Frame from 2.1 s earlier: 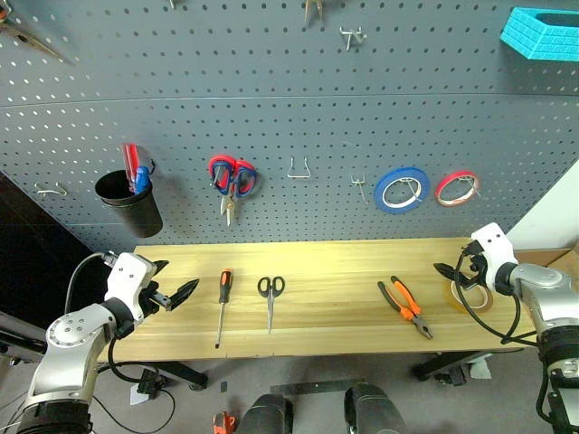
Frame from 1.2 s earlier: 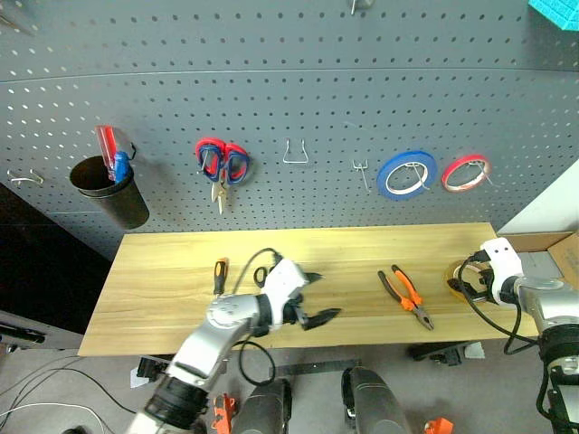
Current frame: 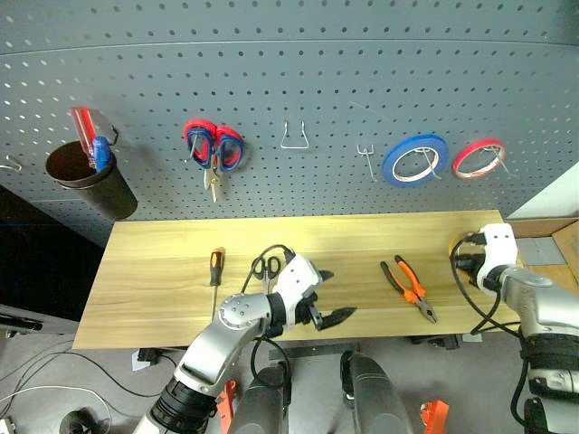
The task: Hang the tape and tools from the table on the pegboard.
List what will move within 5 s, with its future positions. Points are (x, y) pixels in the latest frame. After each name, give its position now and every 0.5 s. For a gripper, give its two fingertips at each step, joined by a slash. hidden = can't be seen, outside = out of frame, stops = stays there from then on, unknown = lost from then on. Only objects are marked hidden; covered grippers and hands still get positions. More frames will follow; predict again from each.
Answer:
yellow tape roll: (469, 252) (389, 199) (377, 186) (363, 184) (350, 178) (347, 174) (347, 172) hidden (360, 183) stops
orange and black pliers: (409, 288) (403, 284) (404, 288) (405, 291) (399, 287) (398, 283) (387, 286) (307, 207) (269, 115) (280, 101) (287, 118)
left gripper: (334, 274)/(357, 308) (300, 235)/(327, 259) (297, 236)/(325, 260) (296, 239)/(323, 263) (297, 276)/(321, 305) (300, 287)/(323, 318) (293, 266)/(319, 293) (266, 230)/(300, 251) (249, 218)/(287, 235) (246, 221)/(285, 237) (243, 224)/(282, 240)
right gripper: (454, 261)/(462, 254) (368, 222)/(381, 215) (355, 225)/(375, 210) (343, 244)/(372, 220) (378, 277)/(400, 256) (388, 284)/(405, 268) (378, 294)/(394, 280) (300, 229)/(321, 203) (258, 139)/(285, 116) (262, 118)/(293, 104) (264, 132)/(296, 122)

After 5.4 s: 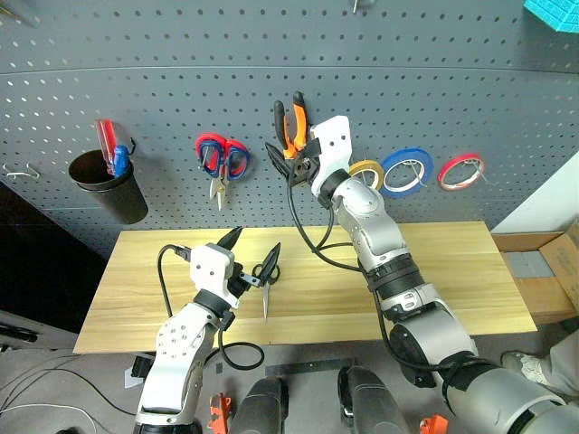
orange and black pliers: (292, 131) (295, 139) (299, 141) (299, 141) (301, 141) (303, 141) (306, 145) (307, 147) (307, 147) (306, 149) (302, 151)
black-handled scissors: (266, 285) (265, 285) (266, 285) (266, 285) (256, 256) (246, 227) (231, 193) (223, 186) (227, 180) stops
left gripper: (242, 226)/(280, 241) (233, 260)/(269, 270) (251, 288)/(288, 290) (251, 292)/(281, 292) (244, 265)/(264, 266) (238, 237)/(248, 239) (224, 205)/(232, 206) (216, 199)/(225, 200) (223, 190)/(229, 190) (220, 210)/(233, 211) (206, 274)/(236, 275)
right gripper: (265, 143)/(299, 136) (292, 225)/(315, 176) (308, 320)/(318, 273) (310, 331)/(320, 286) (304, 314)/(314, 271) (298, 298)/(309, 255) (290, 272)/(303, 229) (289, 264)/(303, 223) (287, 264)/(301, 223) (284, 255)/(303, 218) (290, 269)/(308, 235)

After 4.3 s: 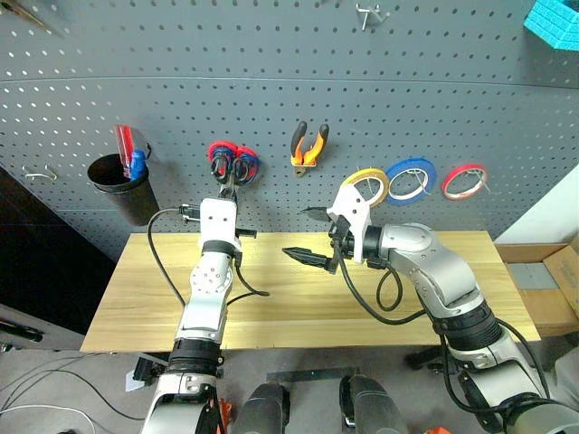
orange and black pliers: (308, 148) (304, 150) (299, 152) (298, 151) (306, 149) (317, 147) (318, 147) (320, 147) (311, 147) stops
orange and black screwdriver: hidden (222, 295) (220, 295) (219, 294) (190, 248) (126, 157) (81, 103) (67, 71) (69, 61) (103, 130) (112, 154)
left gripper: (225, 184)/(232, 185) (212, 248)/(235, 249) (207, 276)/(235, 277) (213, 279)/(229, 281) (187, 239)/(196, 239) (122, 160)/(135, 159) (72, 107)/(91, 105) (58, 76)/(79, 73) (59, 66)/(81, 63) (87, 123)/(112, 124) (101, 145)/(164, 156)
right gripper: (281, 250)/(300, 212) (288, 264)/(306, 228) (297, 279)/(314, 245) (302, 288)/(318, 254) (287, 290)/(298, 248) (264, 290)/(265, 237) (248, 242)/(261, 196) (248, 233)/(264, 188) (249, 242)/(265, 196) (252, 247)/(266, 200) (284, 264)/(295, 216)

